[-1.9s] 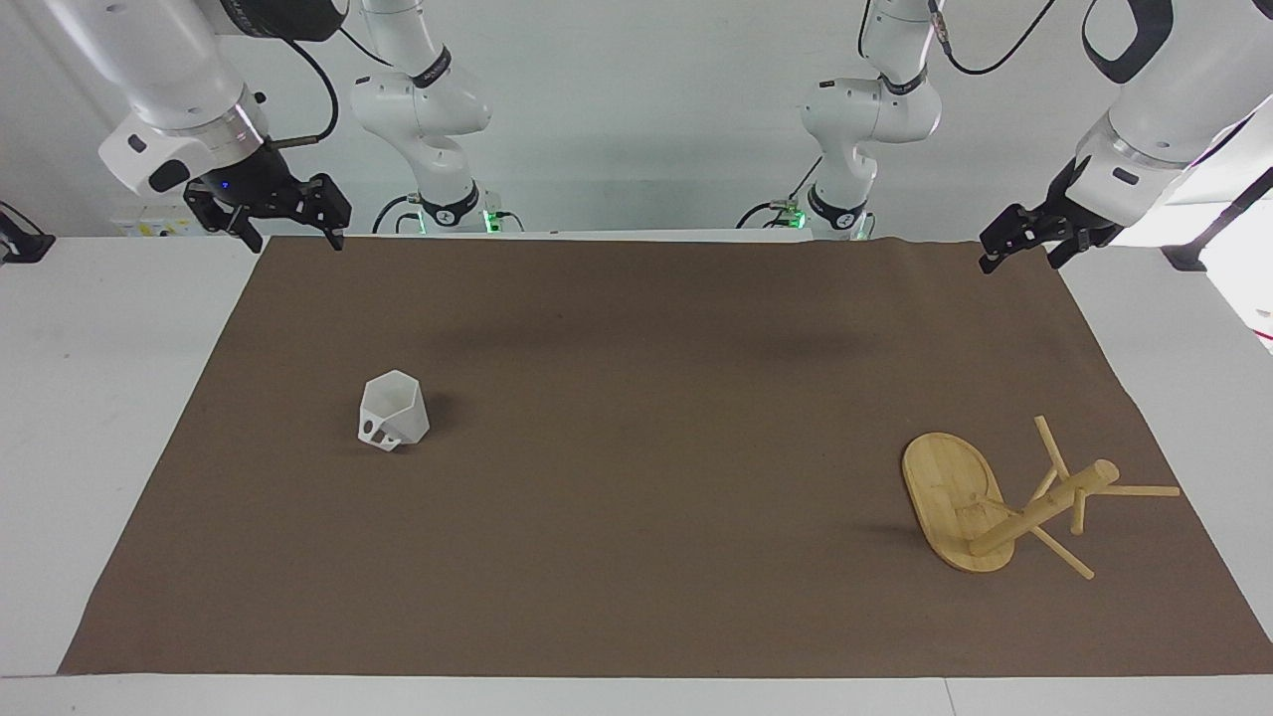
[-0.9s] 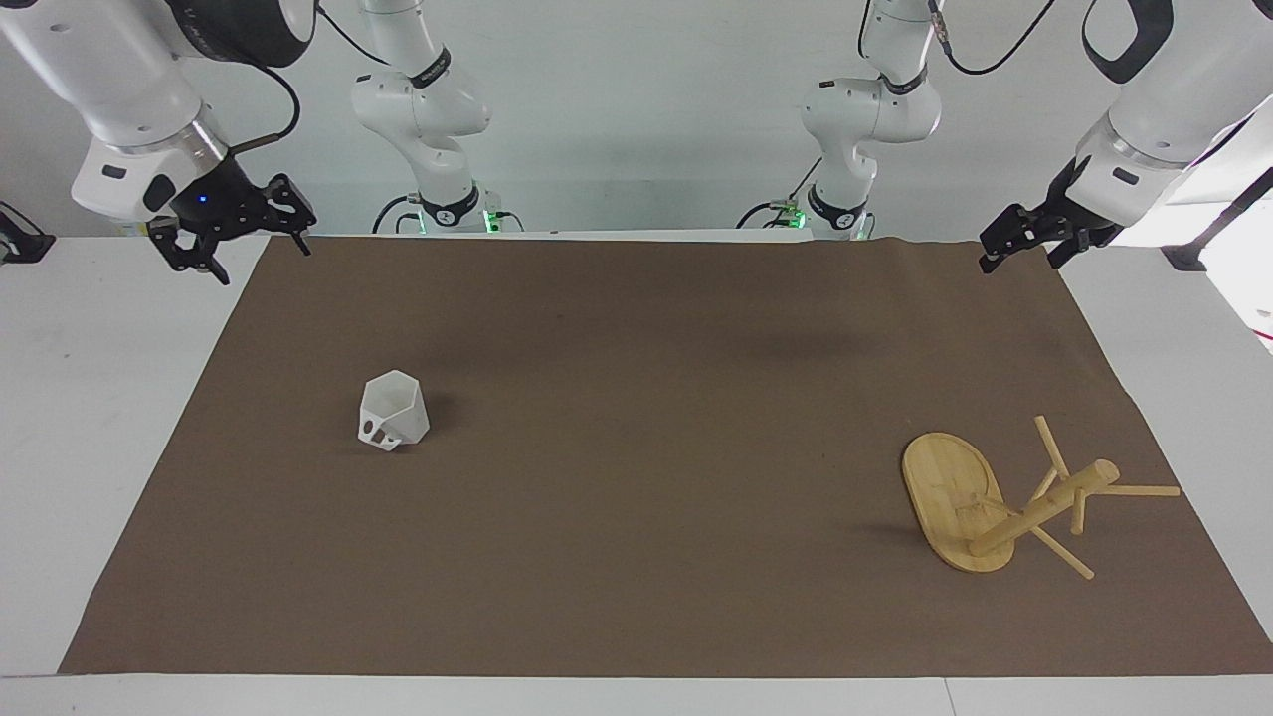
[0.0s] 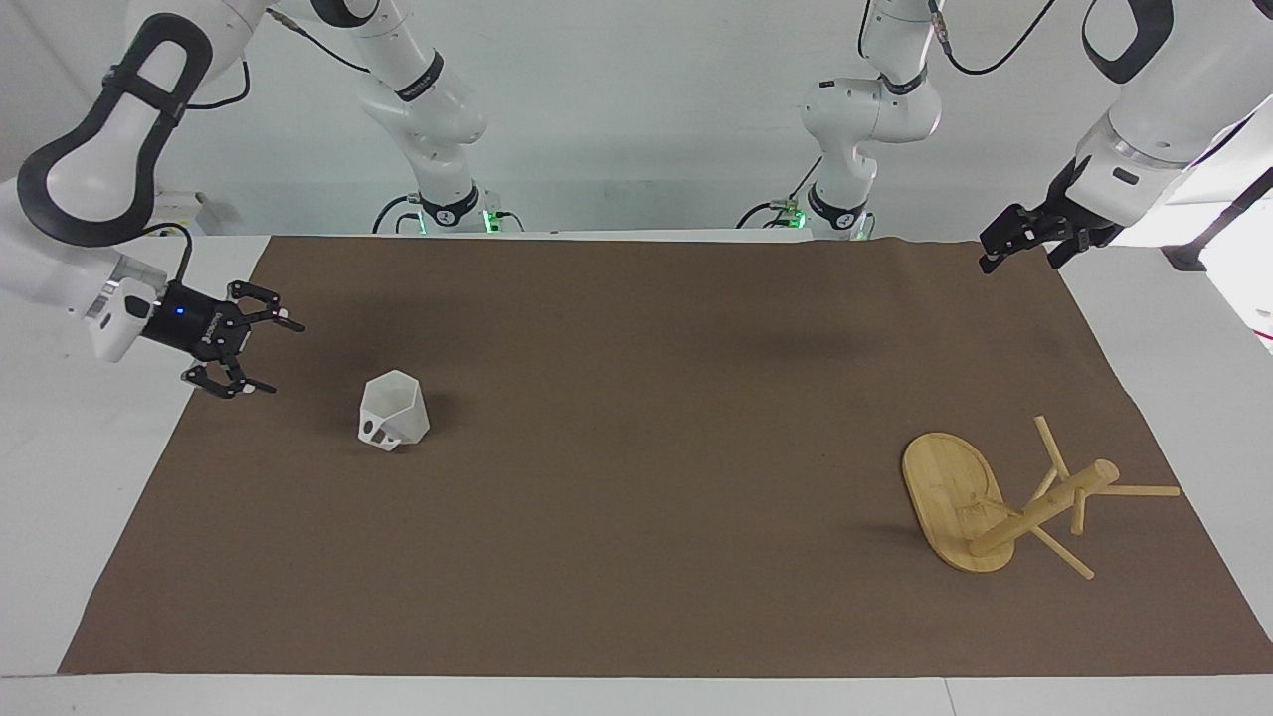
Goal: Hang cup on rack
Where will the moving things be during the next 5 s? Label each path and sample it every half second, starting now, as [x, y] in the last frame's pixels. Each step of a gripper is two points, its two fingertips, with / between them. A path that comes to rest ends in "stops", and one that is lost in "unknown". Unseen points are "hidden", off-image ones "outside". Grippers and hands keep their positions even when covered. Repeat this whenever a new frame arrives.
white faceted cup: [394, 410] [394, 410] [394, 410] [394, 410] [394, 410] [394, 410] [394, 410] [395, 410] [398, 410] [402, 409] [443, 392]
robot's right gripper: [278, 389]/[303, 333] [323, 391]/[345, 343] [341, 390]/[364, 342] [350, 401]/[375, 354] [371, 414]/[396, 368] [372, 426]/[401, 380] [378, 431]/[408, 384] [388, 435]/[418, 387] [401, 436]/[429, 390] [405, 434]/[430, 394] [453, 415]/[469, 372]

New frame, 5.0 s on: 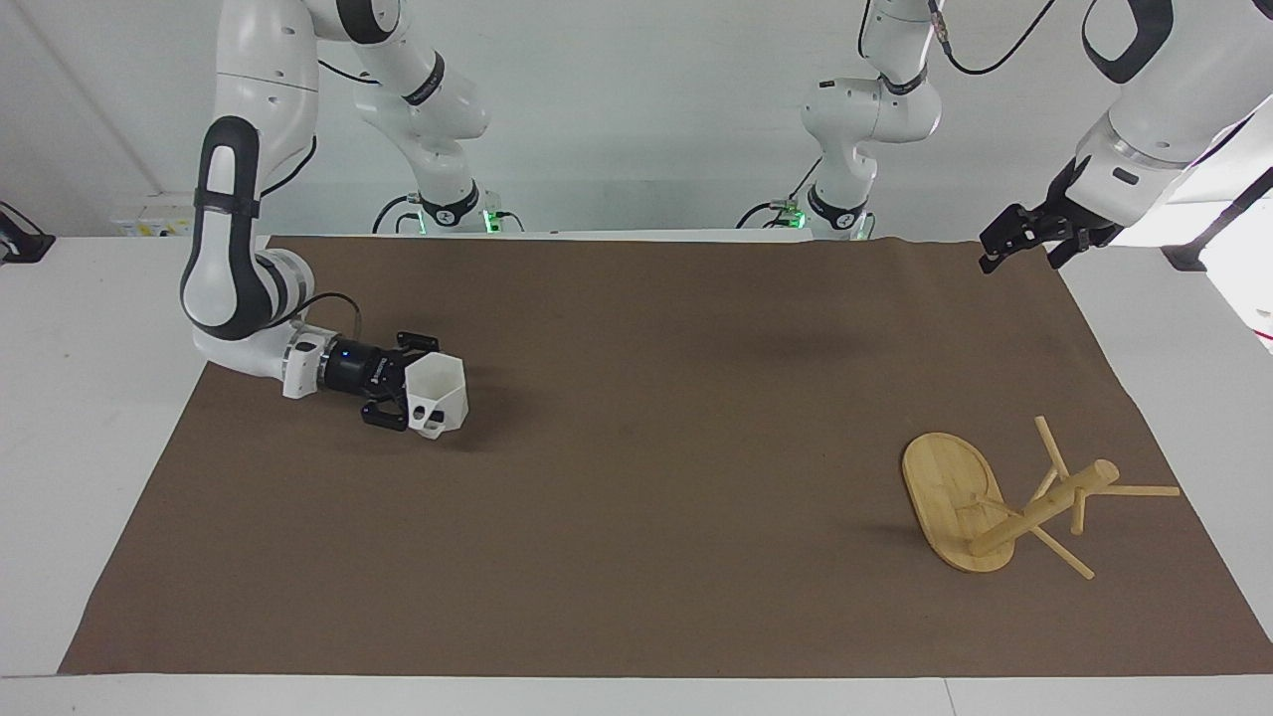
white faceted cup: [436, 394] [568, 358] [684, 329] [694, 325] [702, 321] [706, 320] [705, 321] [704, 326] [723, 346] [803, 399] [864, 429]
robot's left gripper: [991, 266]/[1054, 261] [963, 272]/[1025, 264] [835, 297]/[894, 285] [764, 309]/[823, 296] [742, 313]/[800, 300] [731, 317]/[766, 309] [728, 311]/[731, 310] [726, 311]/[729, 310] [729, 318]/[732, 317] [817, 380]/[819, 379] [882, 409]/[883, 408]
robot's right gripper: [447, 416]/[463, 372] [581, 383]/[588, 336] [697, 355]/[705, 307] [709, 350]/[716, 303] [713, 347]/[719, 300] [718, 344]/[724, 297] [715, 347]/[722, 300] [706, 354]/[715, 299] [635, 371]/[641, 316] [469, 379]/[476, 325] [399, 385]/[408, 328]

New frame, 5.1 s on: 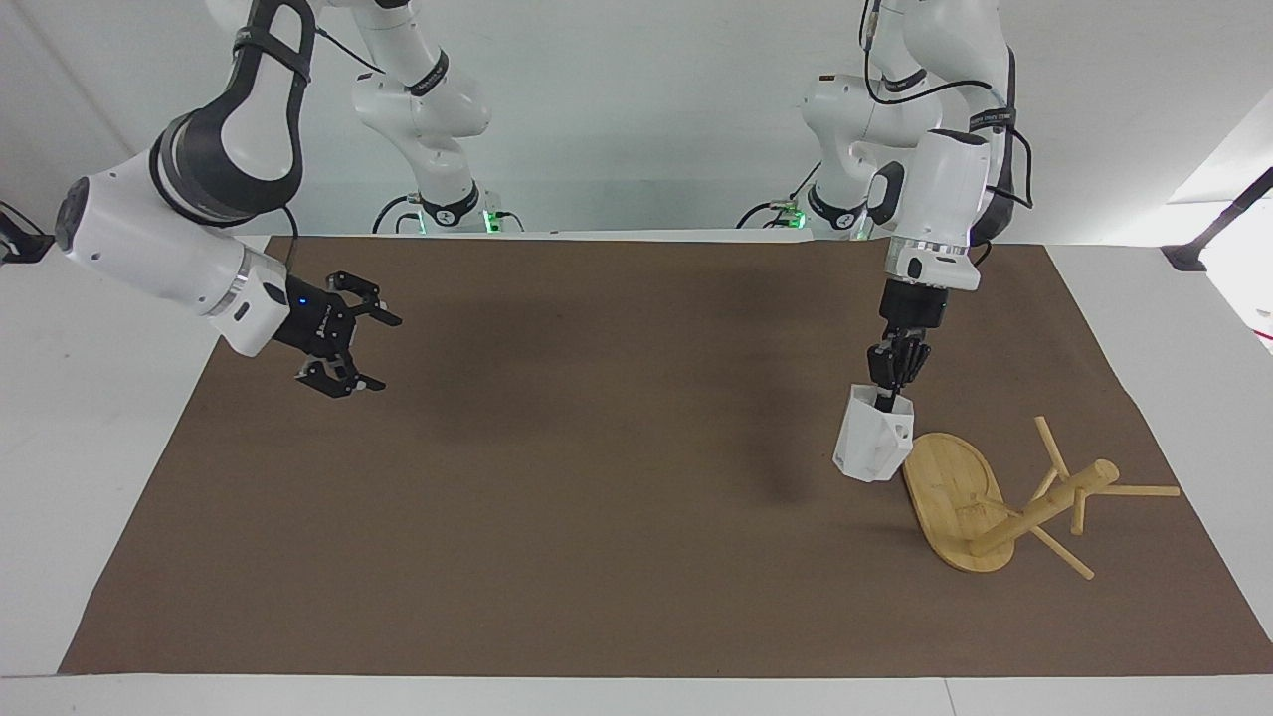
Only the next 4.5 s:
white faceted cup: [873, 434] [919, 463] [943, 484] [952, 489] [958, 494] [965, 509] [979, 514] stops
robot's left gripper: [886, 413]/[887, 413] [925, 438]/[925, 438] [946, 461]/[947, 460] [954, 462]/[955, 461] [959, 462]/[959, 461] [960, 464]/[963, 457] [947, 428]/[959, 406] [988, 329]/[1027, 306] [1010, 277]/[1073, 268] [1001, 287]/[1066, 285]
robot's right gripper: [383, 386]/[398, 327] [308, 363]/[349, 307] [278, 284]/[344, 250] [274, 239]/[347, 228] [265, 239]/[337, 232] stops

